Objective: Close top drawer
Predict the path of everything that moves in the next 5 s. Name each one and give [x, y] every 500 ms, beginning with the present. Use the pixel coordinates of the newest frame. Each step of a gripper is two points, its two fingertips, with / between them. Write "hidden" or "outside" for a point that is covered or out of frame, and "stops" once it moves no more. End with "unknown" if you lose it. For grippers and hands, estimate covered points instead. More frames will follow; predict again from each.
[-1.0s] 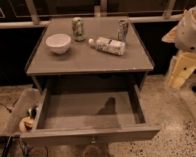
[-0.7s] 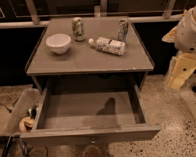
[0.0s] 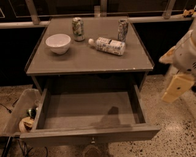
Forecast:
gray wooden drawer: [91, 112] [91, 112] [91, 112] [91, 112] [91, 112] [91, 112] [91, 112] [91, 112] [91, 112] [91, 108] [91, 105]
robot gripper with yellow fingers: [160, 60]/[165, 101] [155, 90]/[156, 108] [152, 101]/[152, 110] [150, 104]/[149, 112] [142, 116]/[141, 123] [134, 129]/[134, 133] [129, 137]/[129, 141] [126, 140]/[127, 144] [126, 140]/[127, 144] [125, 132]/[125, 149] [123, 124]/[124, 155]

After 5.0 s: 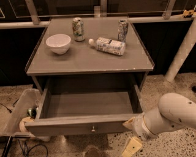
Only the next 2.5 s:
gray wooden drawer: [91, 105] [91, 100] [91, 94] [91, 90] [91, 90] [91, 89]
robot gripper with yellow fingers: [123, 124]/[124, 155] [123, 115]/[122, 136] [122, 105]/[121, 116] [122, 99]/[119, 104] [121, 99]/[119, 104] [121, 99]/[119, 105]

